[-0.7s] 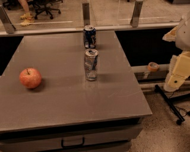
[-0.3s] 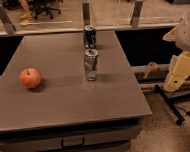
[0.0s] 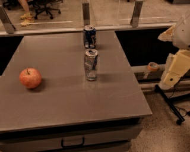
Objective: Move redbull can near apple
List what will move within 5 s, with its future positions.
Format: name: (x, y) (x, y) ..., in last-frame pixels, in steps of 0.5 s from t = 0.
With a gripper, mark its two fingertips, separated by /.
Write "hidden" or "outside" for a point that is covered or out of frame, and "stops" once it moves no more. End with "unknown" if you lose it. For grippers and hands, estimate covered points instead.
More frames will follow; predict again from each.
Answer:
silver Red Bull can: (91, 65) (91, 65) (91, 65) (91, 65) (91, 65) (90, 65) (88, 66) (83, 62) (73, 48) (54, 46) (43, 54)
robot gripper: (159, 38)/(162, 86) (140, 42)/(144, 82) (125, 45)/(129, 81) (112, 46)/(116, 82) (102, 46)/(102, 81) (93, 48)/(90, 79) (83, 56)/(79, 73) (77, 51)/(74, 63) (66, 35)/(64, 49) (47, 31)/(46, 48) (35, 41)/(34, 57)

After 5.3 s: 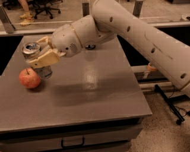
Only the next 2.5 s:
silver Red Bull can: (37, 61) (36, 66) (36, 72) (38, 74) (39, 75) (40, 76)
robot gripper: (30, 47)/(28, 63) (29, 54)/(27, 69) (29, 60)/(27, 75) (35, 57)/(34, 80) (40, 55)/(41, 85) (44, 53)/(46, 88)

